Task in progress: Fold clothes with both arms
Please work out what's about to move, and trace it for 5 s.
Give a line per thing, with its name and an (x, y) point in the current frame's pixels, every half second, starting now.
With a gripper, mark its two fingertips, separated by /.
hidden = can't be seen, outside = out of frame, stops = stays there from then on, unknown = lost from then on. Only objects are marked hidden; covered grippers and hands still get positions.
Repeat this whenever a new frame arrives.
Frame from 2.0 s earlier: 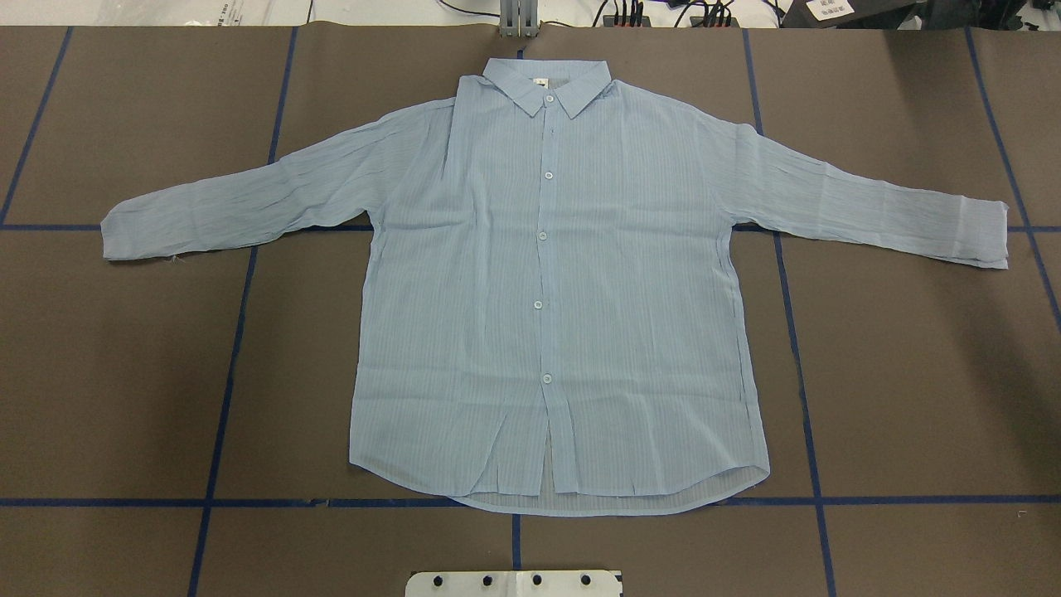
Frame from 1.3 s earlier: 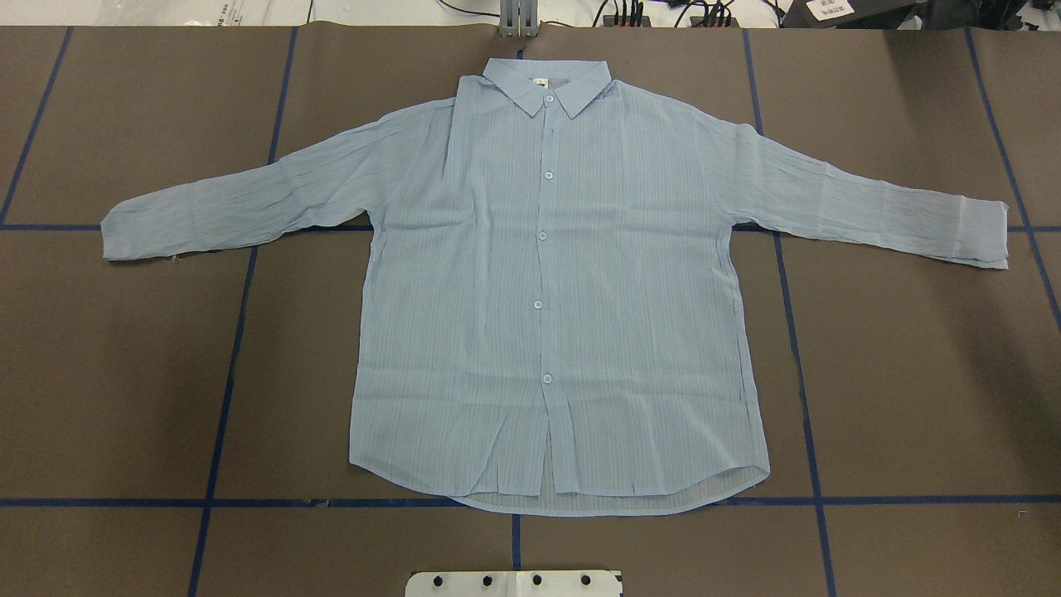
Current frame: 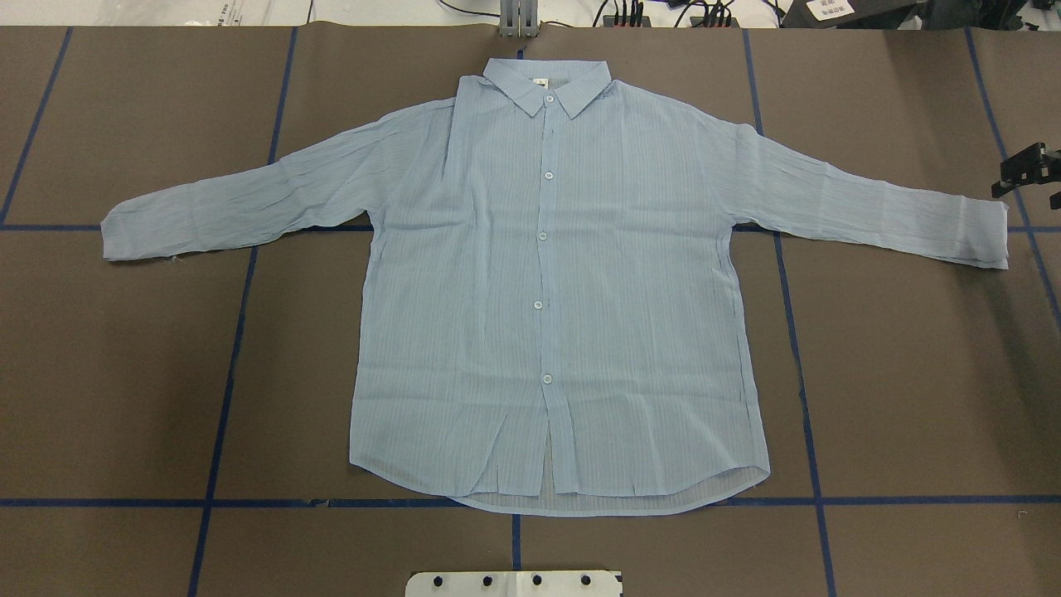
light blue button-up shirt: (554, 282) (554, 282) (554, 282) (554, 282) (554, 282) (554, 282) (550, 282) (542, 282) (533, 285) (525, 287) (524, 289)
robot's right gripper: (995, 193)/(1049, 203) (983, 195)/(1035, 206) (980, 198)/(1030, 209) (979, 206)/(1028, 216) (980, 215)/(1018, 223) (995, 220)/(997, 221) (969, 196)/(969, 196) (838, 147)/(838, 147) (640, 106)/(640, 107) (505, 108)/(506, 108) (474, 120)/(476, 122)

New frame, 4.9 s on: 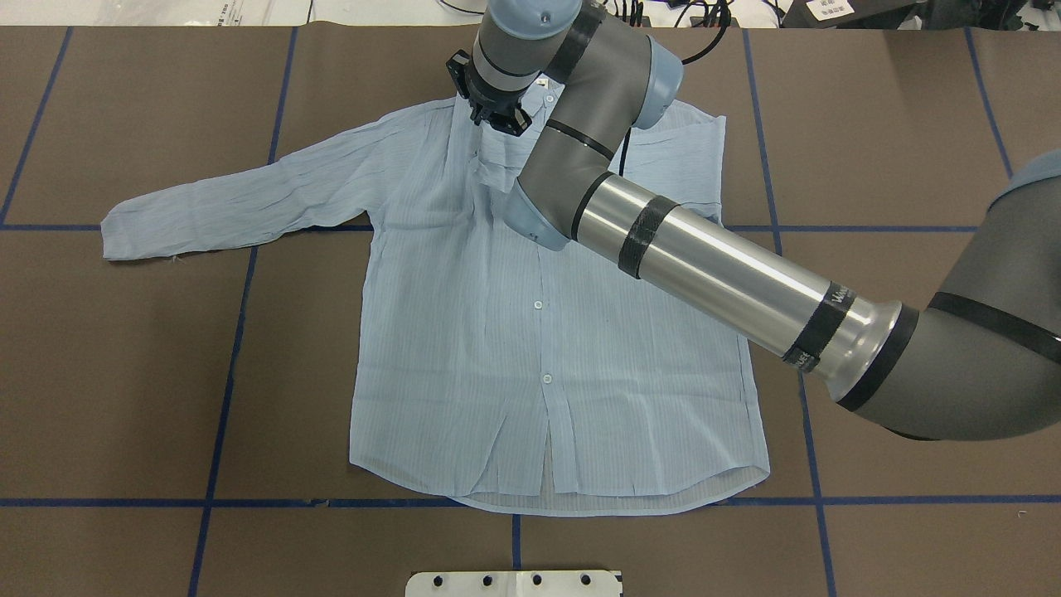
light blue button-up shirt: (524, 289) (524, 289) (524, 289) (524, 289) (524, 289) (525, 289) (530, 289) (543, 292) (553, 294) stops
robot's left gripper: outside outside/(54, 178) (82, 208)/(132, 211) (89, 216)/(133, 221) (104, 222)/(124, 224) (131, 213)/(132, 213) (216, 148)/(216, 148) (400, 118)/(400, 118) (564, 104)/(564, 104) (610, 118)/(610, 118) (646, 157)/(649, 156)
robot's right gripper: (477, 118)/(478, 119) (424, 100)/(460, 138) (451, 86)/(497, 136) (482, 90)/(528, 138) (489, 92)/(534, 140) (507, 90)/(553, 138) (624, 82)/(673, 123) (723, 102)/(776, 132) (769, 125)/(823, 150) (784, 138)/(837, 162) (810, 163)/(863, 185)

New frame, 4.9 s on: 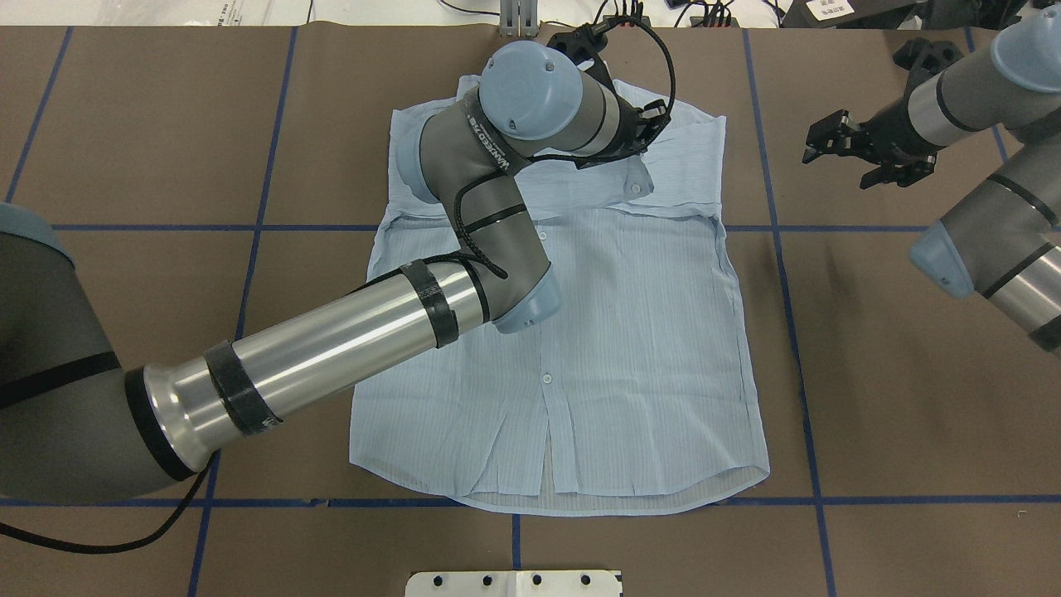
robot's left gripper: (643, 150)/(644, 150) (640, 180)/(679, 161) (520, 227)/(571, 194) (435, 239)/(488, 205) (407, 246)/(458, 213) (406, 244)/(456, 208) (406, 244)/(455, 208) (407, 243)/(457, 207) (405, 246)/(454, 209) (362, 371)/(419, 343) (320, 462)/(381, 437)
robot's right gripper: (807, 160)/(860, 183) (791, 169)/(843, 194) (712, 239)/(763, 274) (711, 358)/(766, 398) (724, 414)/(777, 456) (740, 441)/(790, 480) (742, 452)/(786, 486) (748, 464)/(774, 485) (759, 474)/(759, 474) stops

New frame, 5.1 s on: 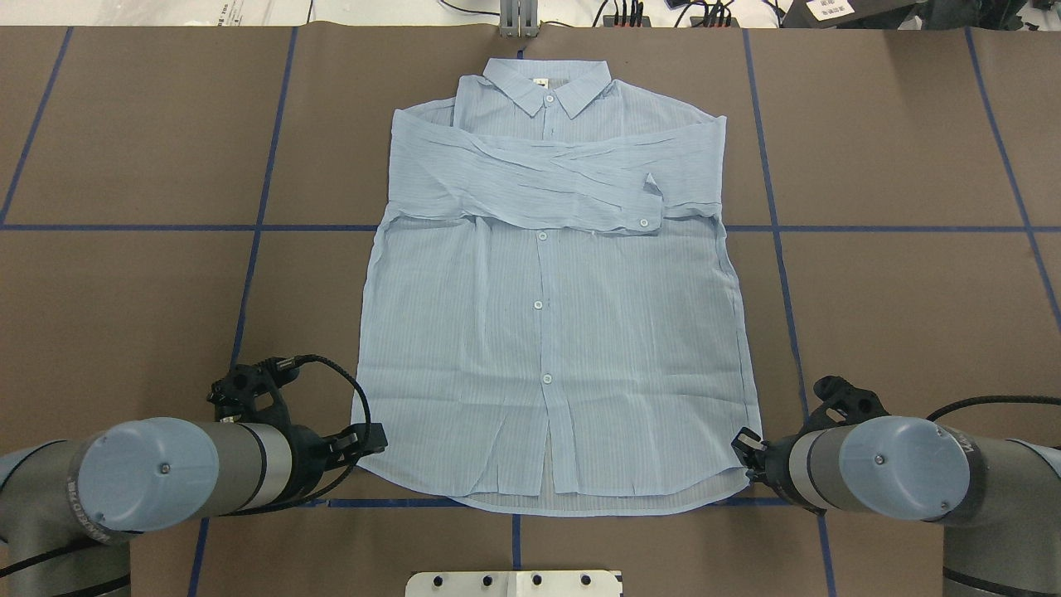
light blue button-up shirt: (557, 297) (557, 297) (557, 297) (557, 297) (557, 297) (558, 305) (560, 312) (560, 312) (558, 305) (557, 298) (548, 249)
robot's left gripper: (319, 467)/(380, 442) (321, 481)/(373, 461) (339, 477)/(380, 461) (344, 469)/(374, 458) (349, 463)/(366, 457) (360, 455)/(360, 455) (364, 479)/(365, 478) (363, 526)/(363, 526) (367, 509)/(367, 509) (363, 357)/(363, 357) (359, 248)/(360, 248)
robot's right gripper: (753, 472)/(753, 472) (753, 472)/(753, 472) (754, 471)/(754, 471) (756, 471)/(756, 471) (756, 471)/(756, 471) (756, 470)/(756, 470) (761, 476)/(761, 476) (778, 504)/(778, 504) (776, 482)/(776, 482) (771, 377)/(771, 377) (756, 276)/(756, 276)

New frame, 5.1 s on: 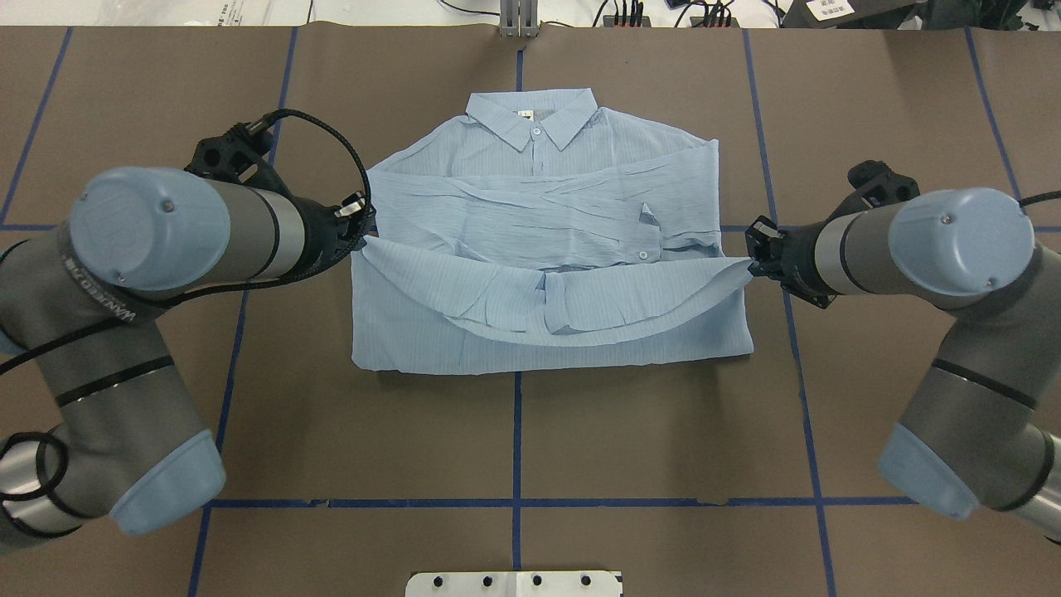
light blue button-up shirt: (547, 245) (546, 236) (549, 215) stops
robot's left gripper: (359, 238)/(359, 237) (368, 165)/(368, 164) (363, 135)/(364, 135) (364, 136)/(364, 136) (363, 138)/(363, 138) (347, 145)/(366, 134) stops
robot's right gripper: (754, 265)/(754, 265) (741, 183)/(741, 183) (737, 137)/(737, 137) (727, 126)/(727, 126) (724, 129)/(724, 129) (706, 122)/(732, 144) (717, 192)/(761, 233) (717, 237)/(759, 278) (714, 252)/(751, 287) (723, 272)/(730, 279) (728, 282)/(728, 282)

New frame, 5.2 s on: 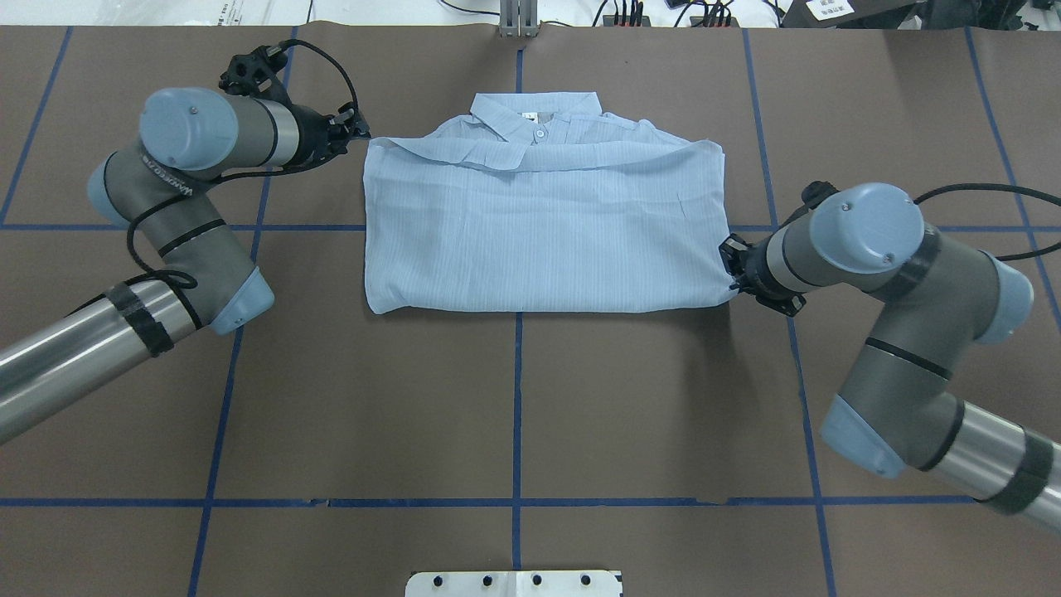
light blue button-up shirt: (549, 214) (581, 257) (601, 331) (611, 391) (615, 403) (615, 403) (615, 403) (595, 389) (569, 362) (547, 334) (525, 305)
robot's left gripper: (343, 157)/(364, 143) (333, 237)/(355, 220) (343, 281)/(365, 263) (364, 311)/(398, 284) (394, 355)/(444, 320) (403, 364)/(446, 335) (415, 352)/(444, 334) (416, 304)/(416, 304) (414, 204)/(414, 204) (436, 139)/(436, 139) (425, 129)/(444, 120)
robot's right gripper: (747, 294)/(747, 294) (746, 366)/(746, 367) (721, 504)/(721, 505) outside (683, 571)/outside (688, 508)/(753, 555) (690, 504)/(753, 551) (690, 499)/(754, 546) (692, 467)/(752, 515) (640, 373)/(690, 420) (612, 350)/(668, 383)

